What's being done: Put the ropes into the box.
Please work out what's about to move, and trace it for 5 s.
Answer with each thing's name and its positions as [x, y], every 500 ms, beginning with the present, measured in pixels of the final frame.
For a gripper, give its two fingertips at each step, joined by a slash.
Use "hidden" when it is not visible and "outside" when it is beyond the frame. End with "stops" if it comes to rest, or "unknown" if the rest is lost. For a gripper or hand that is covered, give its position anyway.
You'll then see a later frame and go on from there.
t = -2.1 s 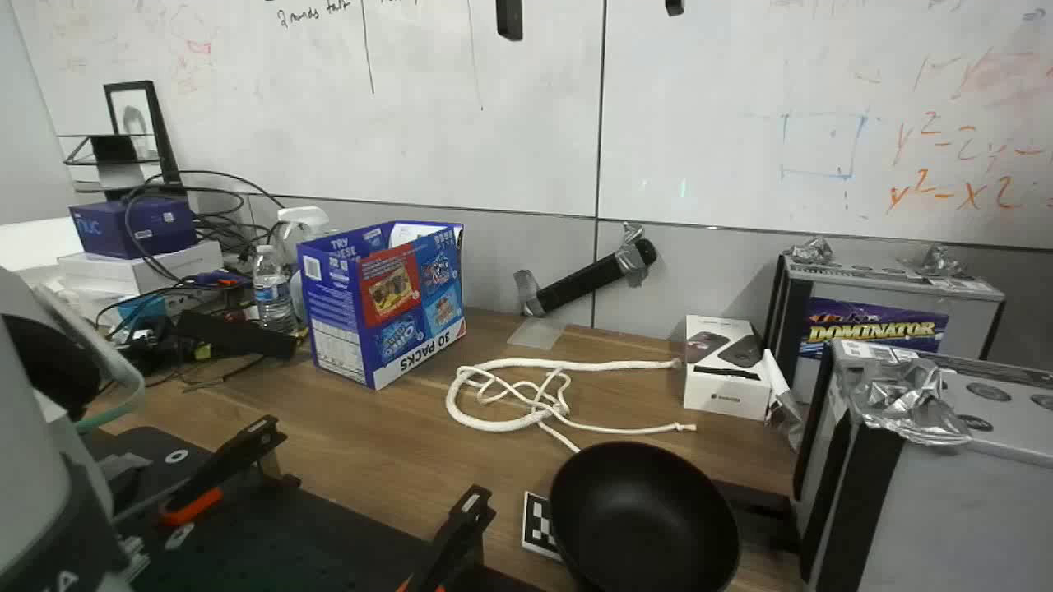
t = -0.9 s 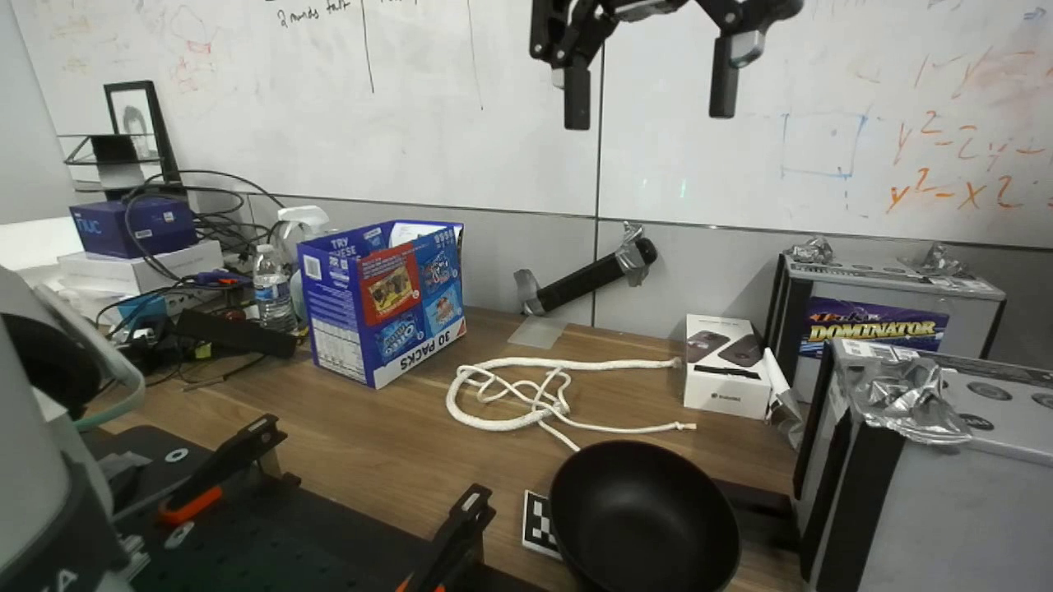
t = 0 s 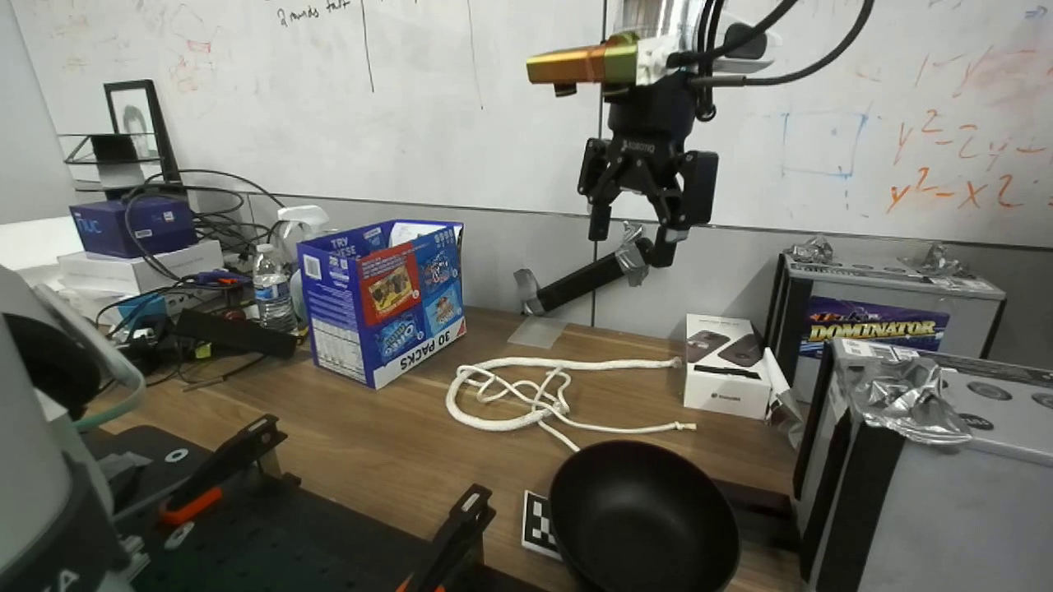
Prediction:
gripper: [661, 266]/[600, 244] [606, 292]/[566, 266] [563, 312]/[536, 286] [524, 348]/[510, 322] [513, 365]/[508, 339] [514, 387]/[510, 359] [512, 398]/[509, 370] [510, 405]/[507, 377] [510, 407]/[507, 379] [509, 407]/[507, 383] [509, 394]/[508, 387]

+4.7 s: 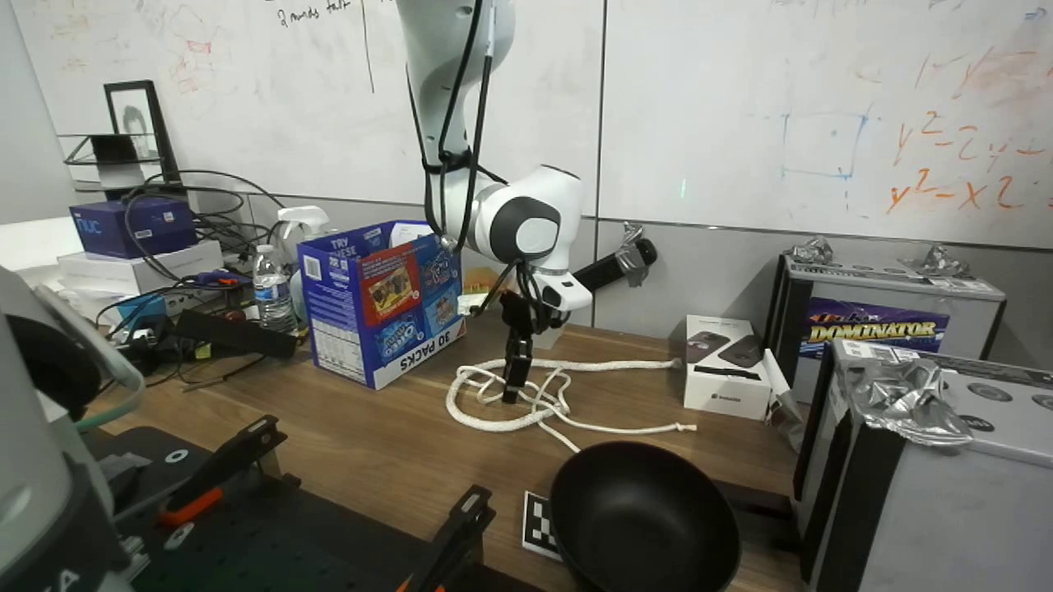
thick white rope: [536, 390] [540, 392] [551, 394] [585, 351] [578, 297] [493, 228] [460, 174] [442, 139] [426, 137] [399, 183] [383, 215]
thin white rope: [555, 405] [564, 405] [584, 401] [599, 326] [575, 213] [513, 127] [481, 71] [462, 39] [441, 39] [386, 81] [355, 107]
gripper: [509, 403]/[508, 384] [509, 392]/[509, 390] [541, 373]/[540, 371] [583, 271]/[581, 270] [569, 151]/[566, 150] [504, 62]/[501, 62] outside outside outside [374, 9]/[372, 10] [349, 42]/[347, 42]

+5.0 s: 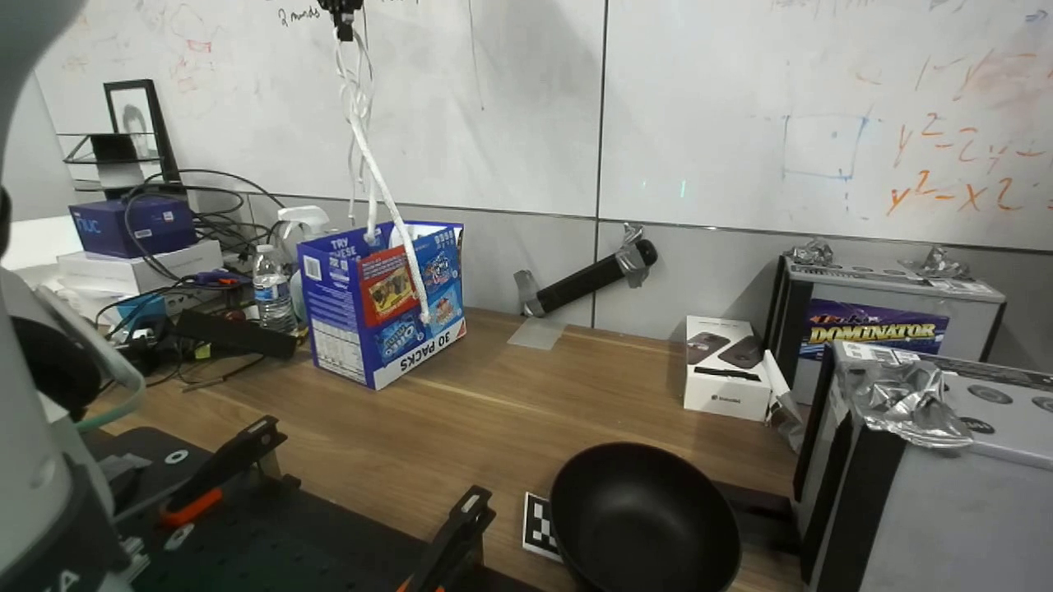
thick white rope: [383, 215] [383, 231] [382, 246] [382, 260] [380, 266] [394, 312] stops
thin white rope: [355, 107] [359, 121] [363, 136] [367, 150] [367, 157] hidden hidden hidden hidden hidden hidden
gripper: [349, 42]/[347, 42] [358, 64]/[356, 64] [360, 80]/[358, 79] [356, 89]/[354, 89] [355, 94]/[354, 94] [358, 97]/[347, 95] [366, 95]/[335, 91] [386, 118]/[353, 118] [404, 155]/[384, 154] [407, 210]/[405, 197] [392, 270]/[405, 247]

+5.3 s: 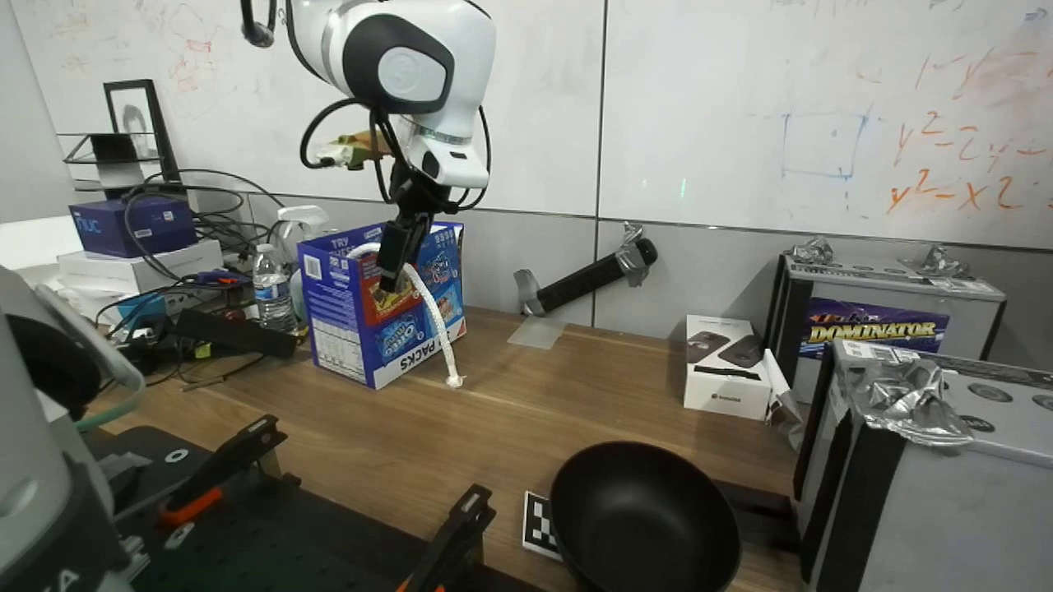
gripper: [388, 291]/[408, 266] [395, 308]/[418, 280] [393, 315]/[415, 284] [414, 319]/[435, 286] [429, 315]/[447, 280] [434, 312]/[448, 276] [433, 321]/[445, 285] [421, 324]/[432, 288] [414, 327]/[426, 292] [414, 326]/[422, 301] [420, 321]/[421, 317]

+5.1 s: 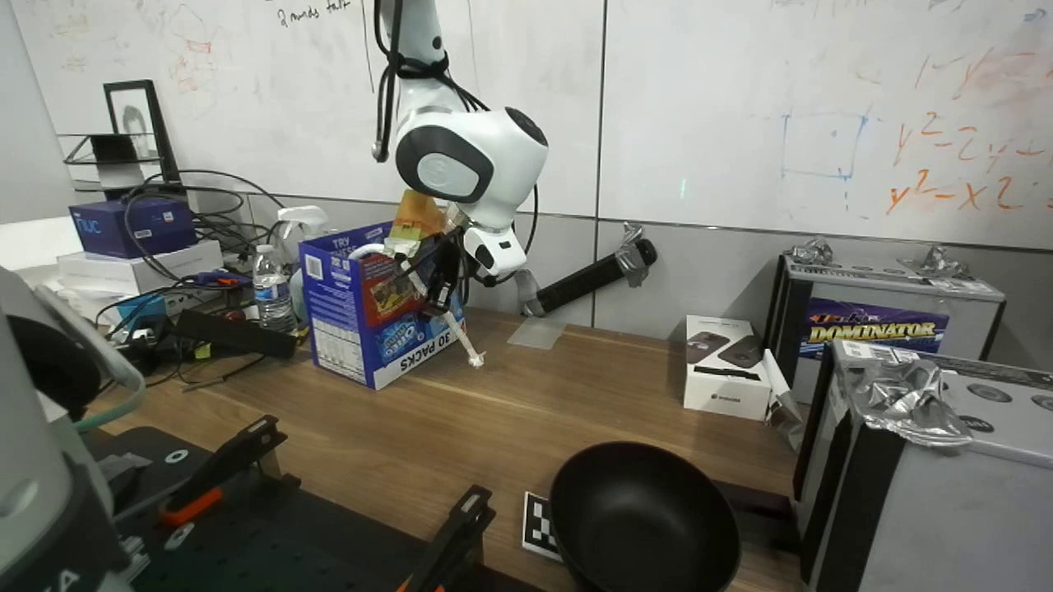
thick white rope: [406, 303] [409, 284] [411, 265] [399, 238] [375, 230] [371, 237] [370, 247] [369, 257] stops
gripper: [422, 321]/[422, 319] [433, 306]/[433, 304] [443, 252]/[442, 251] [427, 214]/[426, 214] [394, 199]/[393, 199] [362, 201]/[361, 200] [367, 213]/[365, 213] [381, 222]/[360, 215] [408, 214]/[363, 210] [407, 171]/[345, 173] [385, 120]/[305, 131]

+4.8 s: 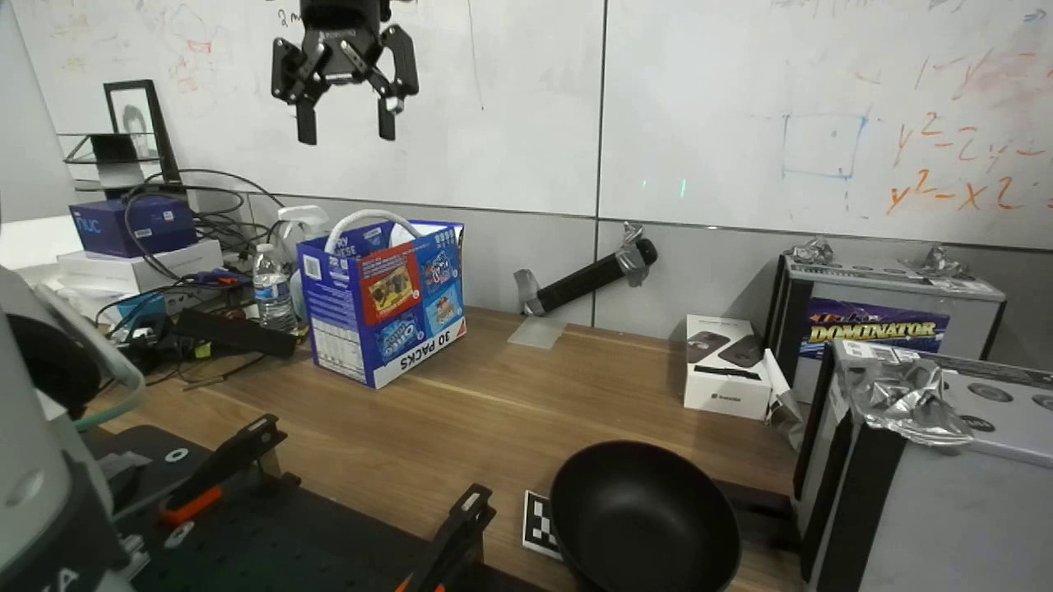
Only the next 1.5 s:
gripper: [389, 141]/[315, 146] [403, 92]/[319, 104] [427, 57]/[332, 66] unknown

